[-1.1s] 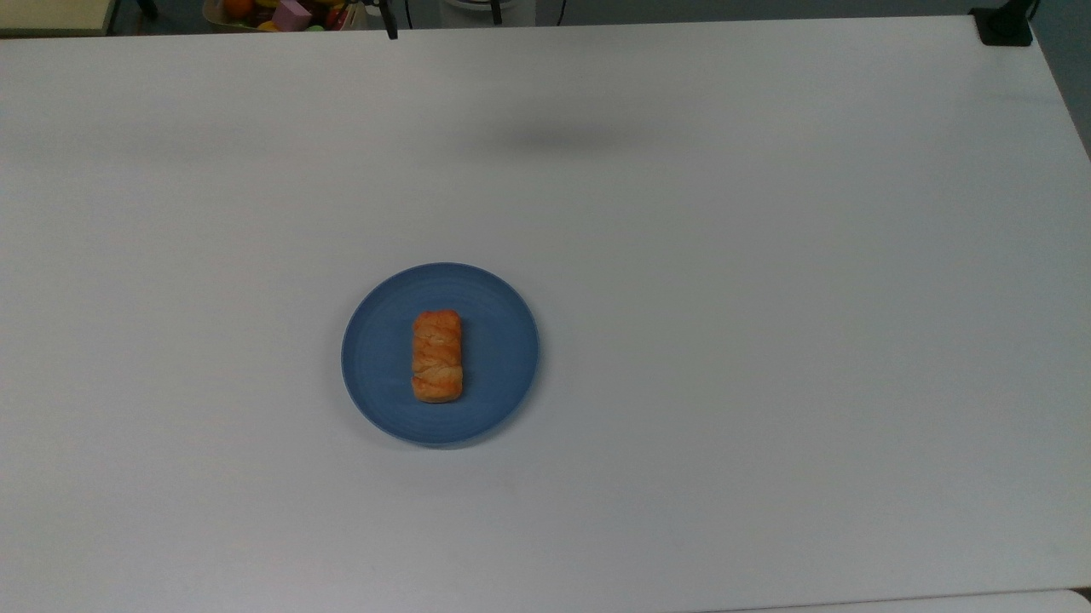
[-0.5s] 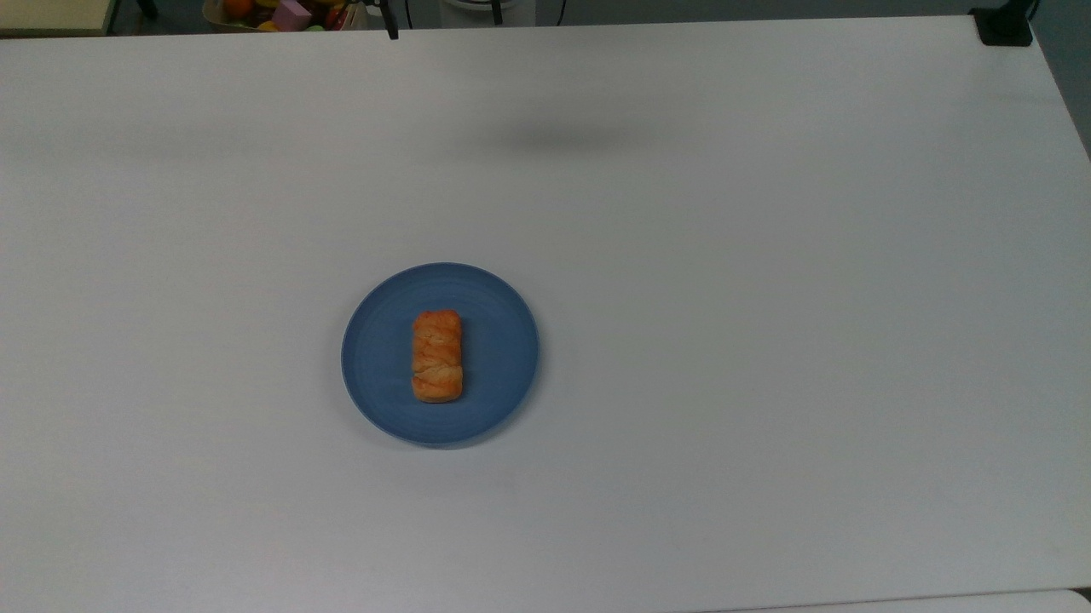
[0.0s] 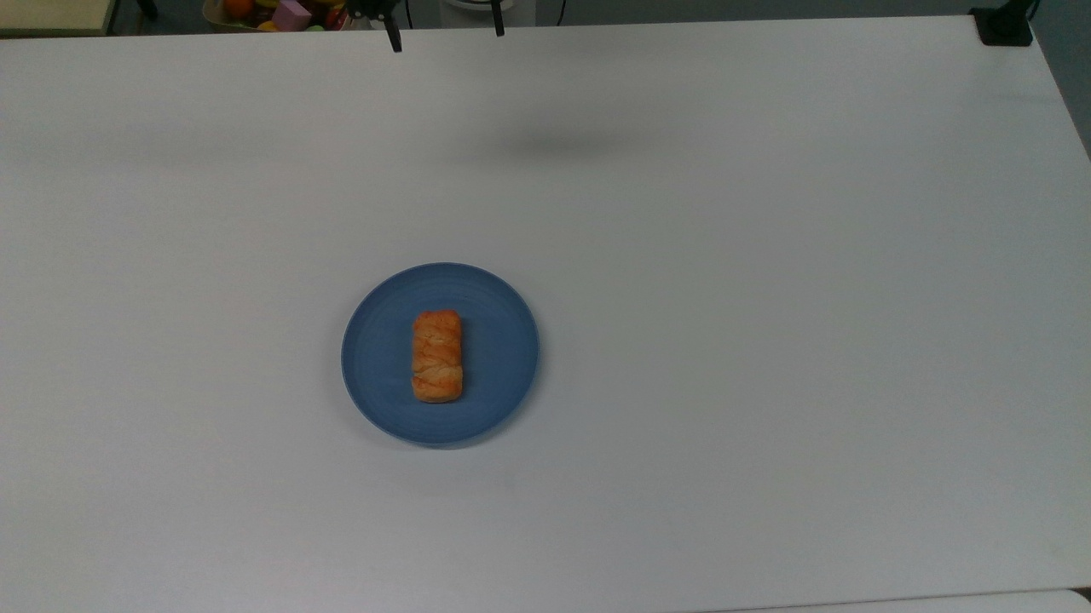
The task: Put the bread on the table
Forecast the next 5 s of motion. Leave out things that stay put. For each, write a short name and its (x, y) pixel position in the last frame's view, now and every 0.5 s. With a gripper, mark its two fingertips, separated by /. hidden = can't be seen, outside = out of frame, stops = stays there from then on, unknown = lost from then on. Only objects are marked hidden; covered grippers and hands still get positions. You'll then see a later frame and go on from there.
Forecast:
golden bread roll: (436, 356) (436, 356) (436, 356) (436, 356) (436, 356) (436, 356) (436, 358) (430, 350) (419, 282) (420, 179) (438, 112)
gripper: (401, 46)/(494, 30) (410, 108)/(501, 92) (385, 223)/(477, 213) (385, 307)/(470, 303) (392, 342)/(471, 337) (403, 351)/(470, 347) (421, 354)/(457, 353) (419, 354)/(453, 353) (400, 275)/(437, 274) (400, 157)/(436, 154) (419, 99)/(454, 94)

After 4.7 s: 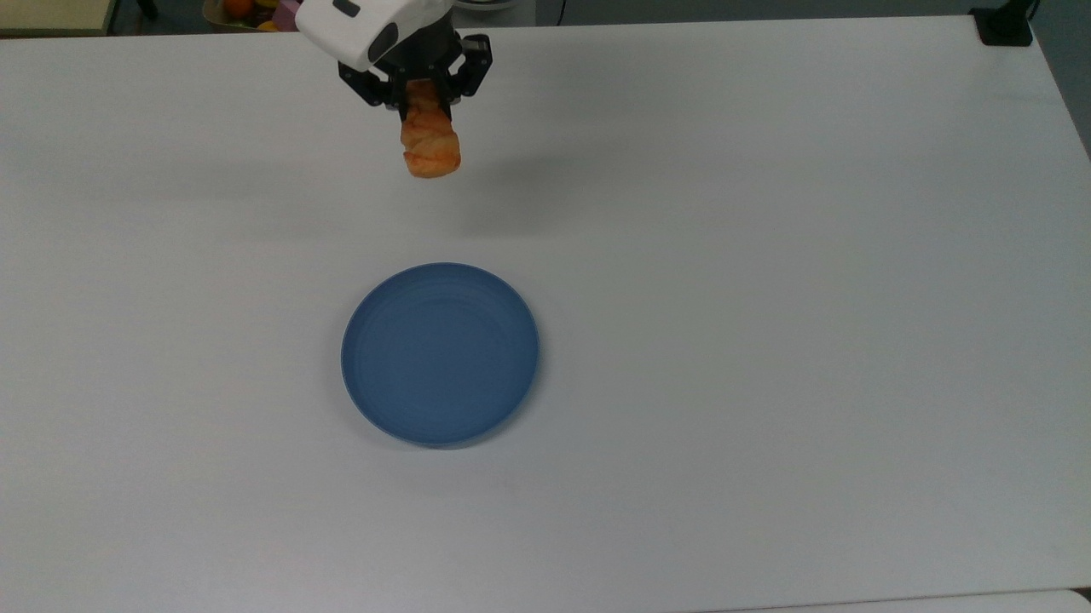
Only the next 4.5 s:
golden bread roll: (428, 126) (449, 99) (461, 125) (470, 147) stops
gripper: (408, 119)/(445, 115) (432, 89)/(464, 83) (449, 119)/(479, 112) (454, 145)/(484, 138) (448, 149)/(494, 139) (438, 138)/(505, 130) (436, 81)/(517, 82) (441, 8)/(534, 7) (436, 22)/(533, 17) (435, 36)/(532, 23)

